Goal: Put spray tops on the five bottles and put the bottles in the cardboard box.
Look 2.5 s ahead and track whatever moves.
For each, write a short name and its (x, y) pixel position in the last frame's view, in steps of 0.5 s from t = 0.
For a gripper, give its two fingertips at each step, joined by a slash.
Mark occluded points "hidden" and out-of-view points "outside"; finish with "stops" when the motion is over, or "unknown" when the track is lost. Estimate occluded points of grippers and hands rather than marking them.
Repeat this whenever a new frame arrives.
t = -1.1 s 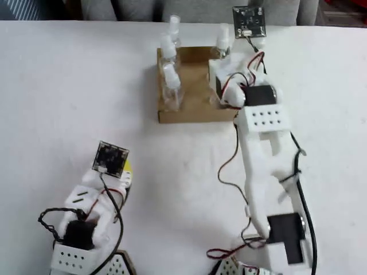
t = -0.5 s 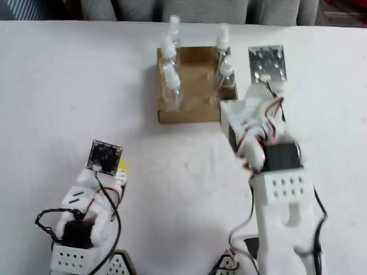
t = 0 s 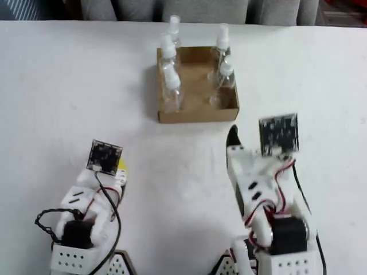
left gripper: (121, 158)/(117, 157) (121, 158)/(117, 157) (119, 167)/(115, 167) (117, 177)/(113, 176) (116, 180)/(112, 179) (116, 186)/(112, 184)
right gripper: (235, 124)/(268, 129) (229, 147)/(256, 151) (226, 164)/(250, 164) (223, 182)/(243, 178) (224, 197)/(243, 192) (224, 197)/(243, 192)

